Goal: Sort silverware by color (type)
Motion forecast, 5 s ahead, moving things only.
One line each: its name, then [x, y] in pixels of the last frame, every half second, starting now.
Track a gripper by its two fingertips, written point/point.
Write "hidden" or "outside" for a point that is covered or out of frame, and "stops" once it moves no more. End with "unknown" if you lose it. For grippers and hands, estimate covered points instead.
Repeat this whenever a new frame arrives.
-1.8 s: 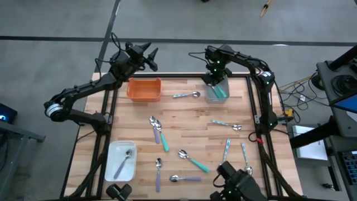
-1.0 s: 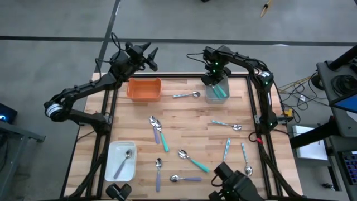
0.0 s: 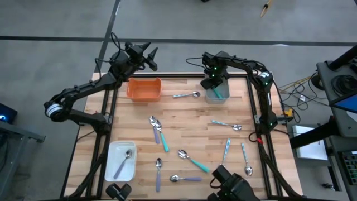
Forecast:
robot's left gripper: [151, 43]/[157, 47] [155, 57]/[160, 62] [164, 73]/[168, 78] [172, 72]/[175, 77] [183, 82]/[184, 87] [187, 89]/[188, 93] [180, 94]/[181, 98] [180, 95]/[180, 96] [181, 93]/[181, 93] [182, 97]/[182, 97] [180, 101]/[180, 101]
robot's right gripper: [211, 89]/[214, 88] [209, 80]/[212, 78] [204, 69]/[205, 67] [206, 73]/[207, 71] [208, 75]/[210, 74] [208, 76]/[210, 74] [208, 76]/[209, 74] [208, 76]/[209, 74] [208, 76]/[210, 74] [204, 86]/[204, 83] [202, 92]/[201, 86]

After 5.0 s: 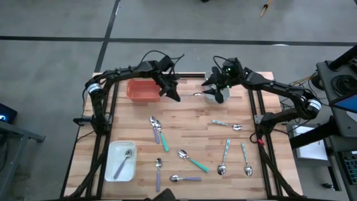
small spoon with blue patterned handle: [189, 95] [187, 95] [187, 95] [187, 95] [187, 95] [187, 94] [188, 91] [195, 74] [189, 73] [187, 69] [187, 69]
robot's left gripper: [180, 101]/[180, 101] [180, 100]/[180, 100] [180, 100]/[180, 100] [180, 100]/[180, 100] [181, 99]/[181, 99] [181, 99]/[181, 99] [182, 91]/[182, 93] [185, 74]/[185, 78] [186, 73]/[187, 77] [177, 71]/[178, 74] [183, 68]/[184, 72]
robot's right gripper: [202, 92]/[201, 86] [197, 92]/[197, 86] [194, 92]/[194, 89] [194, 92]/[194, 89] [194, 92]/[194, 88] [194, 90]/[194, 90] [194, 89]/[194, 88] [201, 73]/[201, 73] [194, 74]/[194, 74] [192, 70]/[192, 70] [192, 69]/[192, 69]

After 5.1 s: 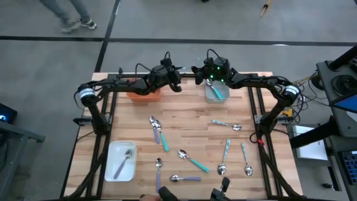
small spoon with blue patterned handle: [187, 69] [187, 69] [187, 69] [186, 69] [179, 72] [163, 79] [147, 85] [143, 89] [145, 90] stops
robot's left gripper: [183, 67]/[185, 72] [184, 65]/[186, 70] [183, 65]/[184, 68] [183, 67]/[183, 67] [182, 71]/[182, 71] [163, 80]/[163, 80] [140, 88]/[141, 88] [142, 92]/[142, 92] [145, 92]/[145, 92] stops

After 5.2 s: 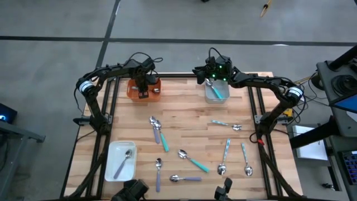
robot's left gripper: [145, 91]/[145, 92] [145, 91]/[145, 92] [145, 90]/[145, 93] [157, 81]/[158, 84] [165, 96]/[166, 100] [163, 118]/[163, 122] [166, 125]/[165, 130] [166, 128]/[165, 133] stops
robot's right gripper: [192, 70]/[195, 68] [192, 70]/[195, 68] [192, 70]/[195, 68] [190, 75]/[191, 73] [185, 95]/[186, 92] [181, 105]/[183, 102] [189, 131]/[191, 128] [211, 159]/[214, 156] [223, 159]/[225, 158] [231, 151]/[233, 150] [231, 149]/[236, 147]

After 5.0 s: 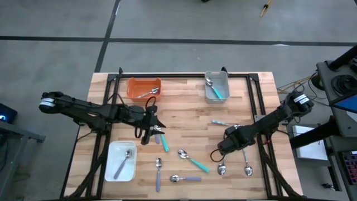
large spoon with blue patterned handle: [225, 157] [225, 157] [226, 157] [228, 156] [222, 148] [213, 126] [204, 116] [196, 109] [187, 102] [184, 103] [182, 102]
robot's left gripper: [166, 128]/[165, 133] [167, 127]/[165, 132] [167, 127]/[165, 132] [167, 125]/[166, 130] [168, 124]/[166, 129] [169, 123]/[168, 128] [172, 120]/[171, 125] [176, 104]/[175, 109] [181, 102]/[181, 107] [192, 103]/[192, 106] [187, 104]/[187, 104]
robot's right gripper: [231, 149]/[236, 147] [224, 148]/[230, 146] [223, 147]/[228, 145] [223, 144]/[225, 144] [217, 139]/[219, 138] [206, 118]/[207, 117] [203, 106]/[204, 105] [190, 100]/[191, 99] [187, 99]/[187, 97] [183, 100]/[184, 99] [183, 101]/[184, 97]

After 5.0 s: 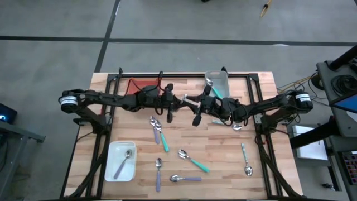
large spoon with blue patterned handle: [182, 102] [172, 104] [169, 109] [166, 113] [166, 116] [167, 118] stops
robot's left gripper: [187, 104]/[187, 104] [176, 105]/[176, 105] [177, 110]/[177, 110] [176, 114]/[176, 114] [175, 113]/[175, 113] [176, 117]/[176, 117] [174, 118]/[174, 118] stops
robot's right gripper: [183, 101]/[184, 97] [190, 102]/[192, 99] [190, 101]/[192, 98] [182, 106]/[184, 103] [178, 114]/[179, 110] [183, 120]/[184, 117] [188, 113]/[188, 110] [188, 111]/[188, 109] [181, 110]/[182, 107] [176, 115]/[177, 110] [177, 119]/[178, 114]

